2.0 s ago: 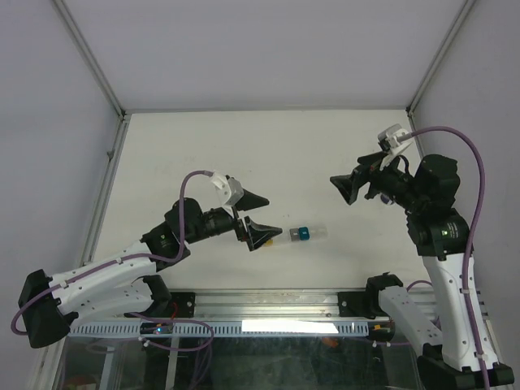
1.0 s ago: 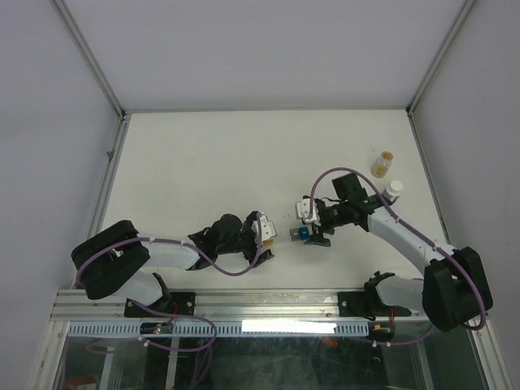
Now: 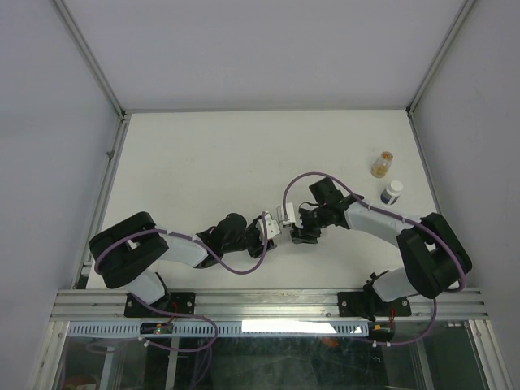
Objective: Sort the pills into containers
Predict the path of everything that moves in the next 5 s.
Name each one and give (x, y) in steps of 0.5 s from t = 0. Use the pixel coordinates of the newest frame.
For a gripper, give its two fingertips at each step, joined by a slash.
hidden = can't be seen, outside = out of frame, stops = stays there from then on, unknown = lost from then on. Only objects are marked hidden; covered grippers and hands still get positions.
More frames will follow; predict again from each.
robot's left gripper: (272, 233)/(276, 245) (273, 235)/(276, 246) (274, 236)/(277, 247) (275, 237)/(277, 248) (275, 237)/(278, 248) (271, 221)/(281, 248) (272, 212)/(285, 236) (277, 218)/(289, 241) (279, 217)/(291, 240) (279, 219)/(291, 240) (279, 222)/(291, 243)
robot's right gripper: (294, 242)/(292, 228) (295, 242)/(293, 232) (296, 241)/(295, 228) (295, 225)/(297, 214) (294, 227)/(298, 216) (305, 222)/(308, 204) (341, 192)/(358, 175) (369, 168)/(393, 162) (379, 159)/(399, 157) (380, 155)/(394, 154) (381, 157)/(391, 156)

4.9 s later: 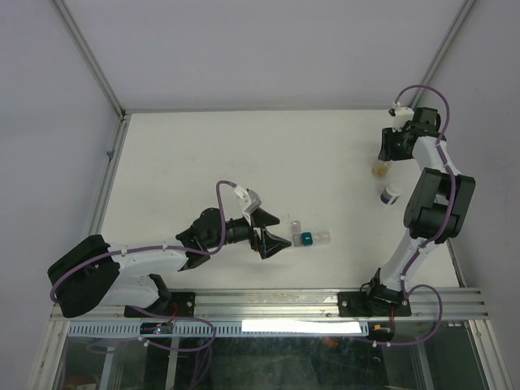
clear bottle of yellow pills: (382, 165) (357, 169) (309, 200) (299, 210) (297, 211) (294, 216) (291, 220) stops
robot's left gripper: (279, 221)/(291, 242) (277, 218)/(285, 247) (281, 193)/(297, 221) (288, 195)/(303, 220) (295, 204)/(303, 216) (294, 210)/(298, 225) (293, 209)/(296, 225) (288, 218)/(291, 233) (287, 215)/(292, 230) stops
robot's right gripper: (381, 157)/(391, 156) (355, 164)/(364, 160) (308, 199)/(312, 191) (300, 207)/(302, 199) (299, 207)/(301, 198) (301, 218)/(300, 207) (302, 219)/(299, 206) (302, 216)/(303, 189) (295, 221)/(300, 206) (294, 221)/(296, 213) (303, 227)/(300, 215)

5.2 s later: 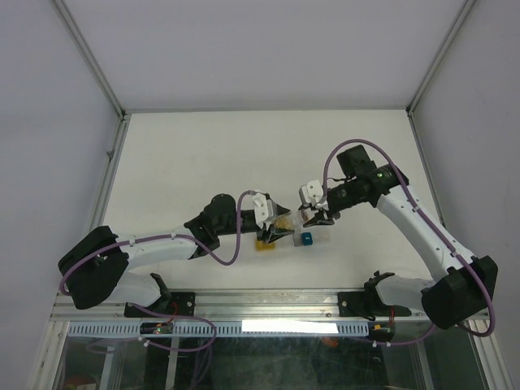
robot's right gripper: (303, 224)/(299, 212) (303, 225)/(303, 195) (297, 220)/(305, 206) (297, 222)/(301, 215) (302, 223)/(302, 213) (307, 234)/(299, 200) (301, 230)/(307, 205) (297, 225)/(304, 213) (296, 226)/(301, 217) (296, 226)/(300, 220) (301, 226)/(300, 215)

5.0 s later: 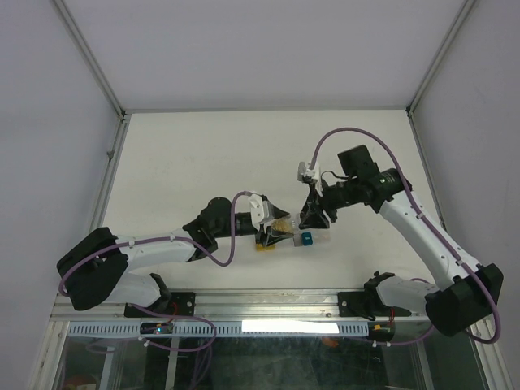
robot's right gripper: (300, 226)/(300, 215) (304, 225)/(299, 213) (306, 235)/(299, 201) (294, 227)/(303, 211) (293, 226)/(301, 216) (295, 227)/(299, 221) (298, 227)/(299, 218) (302, 225)/(298, 213) (304, 228)/(295, 209) (303, 232)/(303, 203) (297, 231)/(305, 217)

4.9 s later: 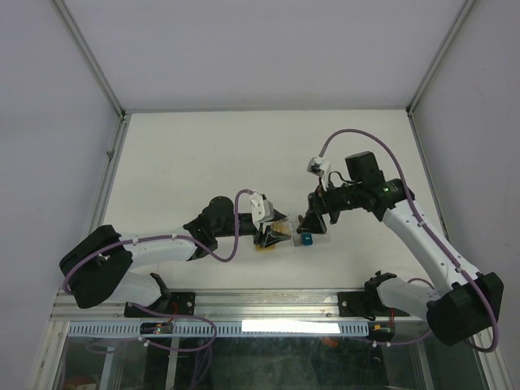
robot's right gripper: (297, 230)/(305, 215) (289, 229)/(296, 219) (287, 229)/(292, 223) (287, 228)/(291, 222) (286, 228)/(290, 223) (286, 227)/(290, 222) (294, 221)/(302, 209) (292, 224)/(297, 216) (291, 220)/(296, 213) (297, 225)/(297, 215) (306, 231)/(296, 204)

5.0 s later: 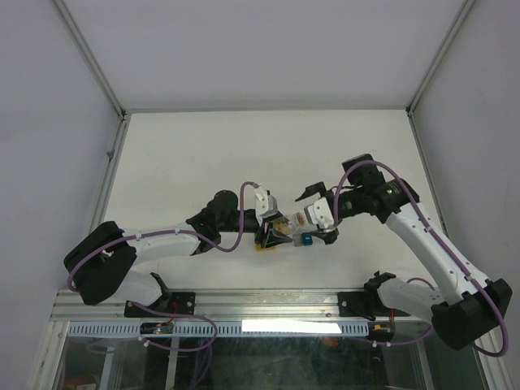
robot's left gripper: (290, 224)/(292, 238) (291, 223)/(293, 238) (291, 224)/(293, 238) (291, 224)/(293, 239) (292, 227)/(292, 241) (290, 224)/(292, 238) (290, 220)/(294, 234) (290, 221)/(293, 234) (290, 223)/(293, 237) (292, 235)/(291, 248) (290, 227)/(290, 241)
robot's right gripper: (307, 233)/(296, 202) (298, 234)/(303, 210) (293, 228)/(297, 218) (294, 228)/(296, 221) (298, 233)/(293, 216) (298, 227)/(306, 204) (292, 222)/(297, 215) (291, 221)/(295, 216) (292, 223)/(295, 219) (295, 233)/(292, 221) (298, 228)/(301, 203)

